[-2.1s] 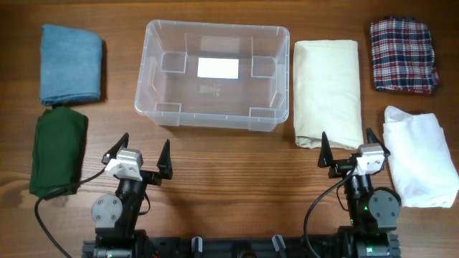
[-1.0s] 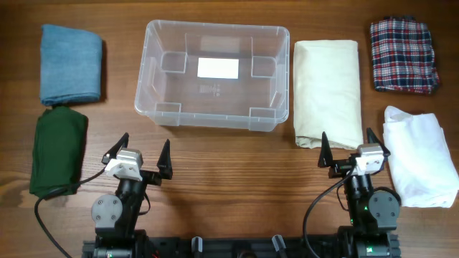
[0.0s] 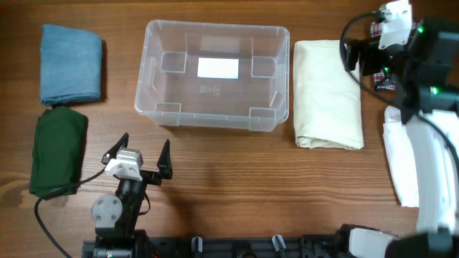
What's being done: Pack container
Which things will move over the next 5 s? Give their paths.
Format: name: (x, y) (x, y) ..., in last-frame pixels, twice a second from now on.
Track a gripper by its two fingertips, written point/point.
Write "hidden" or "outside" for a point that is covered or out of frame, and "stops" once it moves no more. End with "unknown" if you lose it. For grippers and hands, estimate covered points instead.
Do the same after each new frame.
cream folded cloth: (328, 94) (328, 94) (328, 94) (327, 94) (322, 95) (318, 96) (336, 70) (313, 48) (251, 40) (214, 50) (207, 58)
robot's right gripper: (341, 43)/(381, 34) (357, 80)/(384, 87) (342, 97)/(364, 100) (337, 86)/(353, 89) (320, 83)/(331, 81) (323, 85)/(324, 85) (367, 48)/(369, 48) (301, 36)/(304, 34) (238, 18)/(239, 15) (197, 51)/(196, 48) (193, 55)/(192, 52)

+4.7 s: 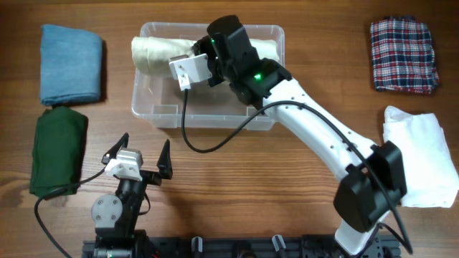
cream folded cloth: (206, 56) (208, 59) (211, 62) (207, 76) (209, 89) stops
plaid folded cloth: (403, 55) (403, 55) (403, 55) (403, 55) (403, 55) (403, 55) (403, 55) (403, 55) (403, 55) (402, 55) (379, 41)
robot's right gripper: (195, 51)/(194, 48) (197, 50)/(196, 48) (202, 55)/(201, 52) (194, 86)/(185, 62) (191, 54)/(192, 46) (285, 16)/outside (429, 15)/outside (436, 51)/(455, 69) (432, 68)/(449, 85) (426, 64)/(441, 79) (387, 58)/(388, 59)

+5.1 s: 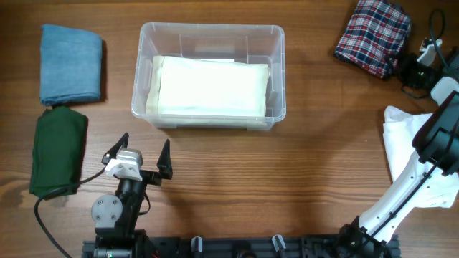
plaid folded cloth: (374, 38) (361, 40) (302, 32) (244, 33) (186, 48) (168, 60) (177, 69) (184, 77) stops
robot's right gripper: (387, 58)/(388, 59) (386, 54)/(387, 55) (370, 11)/(372, 11) (232, 25)/(234, 23) (173, 45)/(175, 43) (161, 62)/(162, 60) (175, 83)/(186, 66) (203, 55)/(219, 37) (363, 36)/(394, 49) (450, 117)/outside (417, 145)/(424, 176)

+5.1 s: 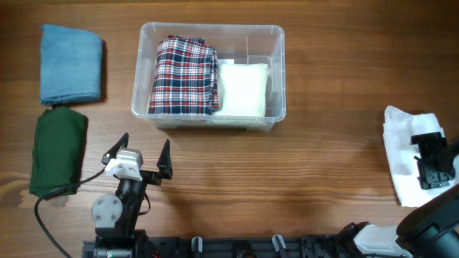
white folded cloth: (420, 158) (420, 158) (419, 155) (411, 141) (404, 128) stops
robot's right gripper: (415, 146)/(422, 177) (422, 139)/(429, 168) (416, 148)/(418, 155) (388, 108)/(397, 127) (427, 108)/(437, 136) (441, 129)/(452, 158) (437, 143)/(447, 171) (441, 122)/(455, 149) (413, 106)/(438, 122) (411, 107)/(435, 123) (402, 52)/(422, 66)

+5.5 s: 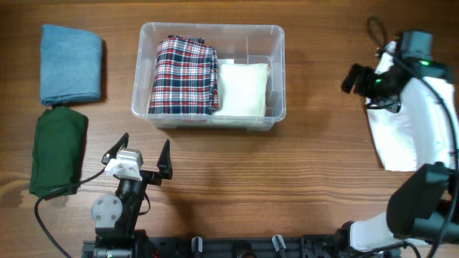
white folded cloth: (402, 125) (404, 122) (404, 120) (407, 118) (417, 118) (421, 117) (422, 117) (429, 120) (427, 116) (391, 67) (346, 53)
robot's right gripper: (347, 85)/(379, 100) (355, 109)/(391, 116) (352, 114)/(387, 117) (366, 121)/(401, 122) (388, 127)/(408, 129) (394, 115)/(406, 117) (394, 103)/(417, 101) (412, 110)/(425, 110) (418, 113)/(419, 113) (393, 56)/(394, 57) (352, 45)/(353, 45)

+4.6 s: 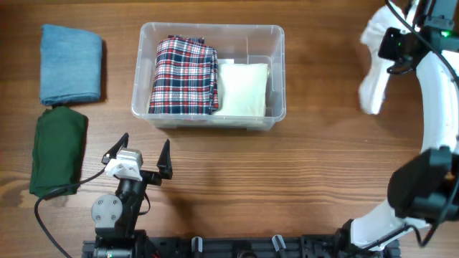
white folded cloth: (384, 57) (336, 52) (293, 53) (253, 57) (242, 61) (210, 64) (180, 67) (178, 68) (176, 70) stops
robot's right gripper: (391, 47)/(392, 47) (343, 42)/(344, 42) (287, 22)/(288, 22) (245, 35)/(246, 35) (247, 44)/(248, 44) (192, 48)/(193, 48) (155, 53)/(156, 53) (143, 66)/(171, 61) (213, 53)/(214, 52) (207, 92)/(207, 92) (184, 107)/(184, 107)

